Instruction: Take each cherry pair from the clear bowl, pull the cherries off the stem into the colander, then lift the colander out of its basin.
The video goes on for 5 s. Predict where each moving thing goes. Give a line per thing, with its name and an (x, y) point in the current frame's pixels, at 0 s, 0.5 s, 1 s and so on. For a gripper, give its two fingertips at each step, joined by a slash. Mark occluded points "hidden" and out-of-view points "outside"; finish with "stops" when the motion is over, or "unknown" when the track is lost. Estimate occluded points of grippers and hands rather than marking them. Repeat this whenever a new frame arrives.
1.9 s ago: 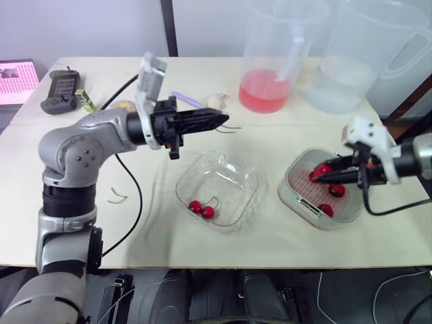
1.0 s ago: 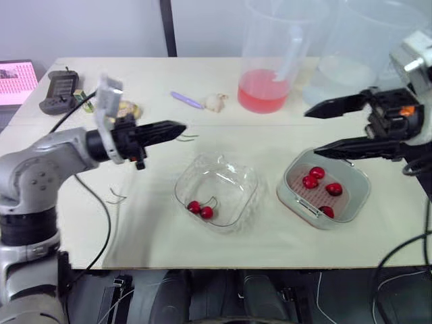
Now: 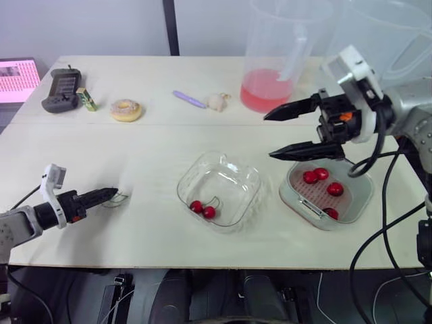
red cherry: (208, 212) (208, 212) (208, 212) (208, 212) (210, 209) (214, 203) (218, 197) (221, 193) stops
red cherry: (195, 207) (195, 207) (195, 207) (195, 207) (197, 205) (202, 199) (207, 194) stops
green forked cherry stem: (211, 202) (211, 202) (211, 202) (211, 202) (211, 202) hidden hidden hidden (220, 182) hidden hidden
left gripper: (117, 189)/(117, 191) (134, 177)/(135, 193) (151, 166)/(152, 196) (153, 171)/(156, 203) (152, 177)/(158, 208) (152, 175)/(159, 206) (152, 173)/(160, 203) (157, 173)/(164, 202) (162, 165)/(169, 195) (163, 162)/(170, 192) (159, 163)/(167, 192)
right gripper: (263, 119)/(269, 155) (249, 139)/(252, 175) (234, 159)/(236, 196) (221, 177)/(221, 209) (214, 185)/(216, 215) (215, 181)/(225, 211) (216, 177)/(234, 206) (210, 178)/(234, 204) (214, 173)/(221, 199) (215, 176)/(214, 201) (215, 183)/(215, 201)

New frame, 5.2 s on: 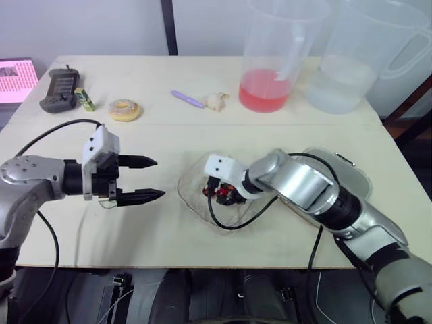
red cherry: (223, 191) (218, 172) (219, 135) (218, 118) (210, 118) (211, 118) (212, 117) (217, 124) (221, 126) (229, 147) (274, 171)
red cherry: (209, 191) (201, 172) (200, 136) (200, 121) (194, 124) (193, 121) (193, 119) (196, 125) stops
green forked cherry stem: hidden (210, 148) (215, 120) (215, 103) (210, 105) (210, 104) (210, 102) (215, 107) (217, 109) stops
left gripper: (158, 163)/(165, 192) (161, 155)/(169, 183) (174, 116)/(182, 133) (195, 92)/(203, 100) (219, 90)/(224, 95) (222, 89)/(225, 92) (224, 87)/(226, 90) (233, 93)/(233, 96) stops
right gripper: (217, 185)/(216, 199) (212, 165)/(210, 179) (211, 127)/(212, 140) (210, 110)/(212, 122) (205, 109)/(205, 122) (217, 107)/(210, 124) (230, 104)/(215, 127) (223, 113)/(206, 132) (220, 120)/(209, 131) (228, 141)/(219, 153) (277, 161)/(268, 176)

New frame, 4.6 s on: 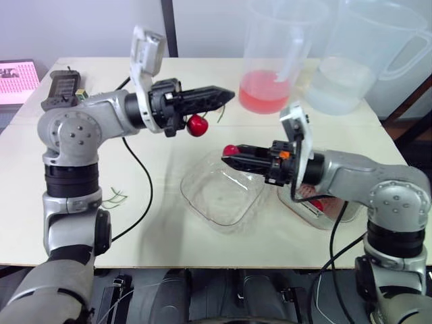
red cherry: (315, 206) (316, 205) (317, 205) hidden hidden hidden (307, 200) stops
red cherry: (231, 153) (285, 176) (327, 196) (319, 203) (319, 203) (320, 204) (321, 204) (321, 205) (321, 207) stops
red cherry: (197, 126) (198, 126) (200, 127) (204, 124) (206, 122) (206, 122) (207, 123) (227, 132) (302, 162) (345, 183) (343, 188)
green forked cherry stem: (216, 111) (216, 112) (217, 112) (221, 109) (223, 106) (223, 105) (223, 106) (221, 112) (210, 129) (191, 147) (160, 166)
left gripper: (234, 92)/(235, 95) (233, 94)/(234, 96) (234, 95)/(235, 97) (239, 91)/(239, 93) (240, 87)/(241, 89) (240, 87)/(241, 89) (240, 87)/(240, 90) (238, 93)/(238, 95) (228, 114)/(229, 117) (208, 134)/(209, 137) (174, 153)/(175, 156)
right gripper: (229, 146)/(221, 158) (289, 165)/(279, 180) (325, 170)/(314, 189) (269, 129)/(258, 151) (224, 120)/(211, 135) (211, 117)/(198, 129) (208, 117)/(197, 126) (227, 125)/(217, 135) (299, 156)/(291, 168) (332, 169)/(327, 187) (305, 157)/(306, 185)

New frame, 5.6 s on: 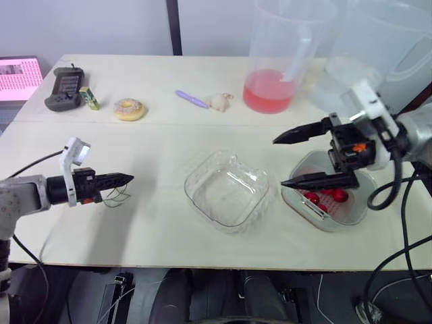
gray-green colander: (327, 187) (327, 187) (327, 187) (327, 187) (327, 187) (327, 187) (328, 187) (332, 185) (334, 172) (341, 169) (315, 153)
red cherry: (327, 188) (327, 188) (327, 188) (327, 188) (327, 188) (327, 188) (325, 188) hidden (334, 174) (341, 171) (315, 155)
red cherry: hidden hidden hidden (314, 185) (312, 184) (311, 184) (311, 184) (313, 182) (321, 171) (327, 168) (306, 150)
red cherry: (311, 198) (310, 197) (312, 197) (312, 197) (311, 197) (310, 196) (310, 196) (313, 192) (321, 182) (328, 180) (303, 163)
green forked cherry stem: (122, 189) (125, 194) (126, 195) stops
left gripper: (134, 176)/(134, 178) (140, 171)/(143, 179) (177, 148)/(178, 167) (206, 131)/(205, 161) (205, 141)/(204, 170) (199, 146)/(200, 175) (194, 144)/(197, 173) (194, 143)/(198, 171) (197, 140)/(200, 169) (200, 140)/(203, 169) (180, 145)/(188, 172)
right gripper: (273, 142)/(280, 183) (283, 148)/(286, 187) (321, 152)/(310, 184) (350, 158)/(329, 186) (347, 177)/(323, 205) (336, 189)/(311, 213) (318, 195)/(298, 214) (309, 197)/(301, 204) (315, 190)/(309, 195) (321, 188)/(315, 193) (300, 171)/(294, 178)

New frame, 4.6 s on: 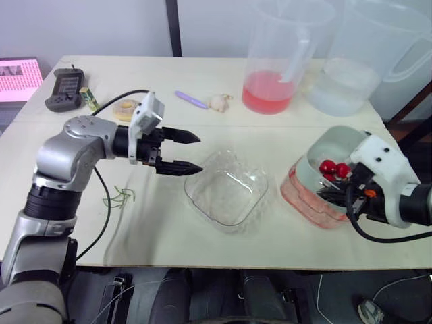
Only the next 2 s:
gray-green colander: (342, 169) (310, 151) (278, 132) (266, 135) (265, 139)
red cherry: (342, 170) (311, 153) (280, 136) (265, 138) (264, 142)
red cherry: (327, 167) (303, 148) (278, 128) hidden (265, 133)
red cherry: (329, 180) (300, 161) (270, 142) (257, 144) (256, 149)
left gripper: (200, 140)/(203, 169) (177, 145)/(186, 172) (153, 151)/(169, 175) (137, 153)/(158, 176) (136, 142)/(155, 162)
right gripper: (322, 188)/(316, 193) (297, 168)/(291, 175) (271, 148)/(265, 157) (259, 151)/(254, 160) (315, 133)/(300, 148)

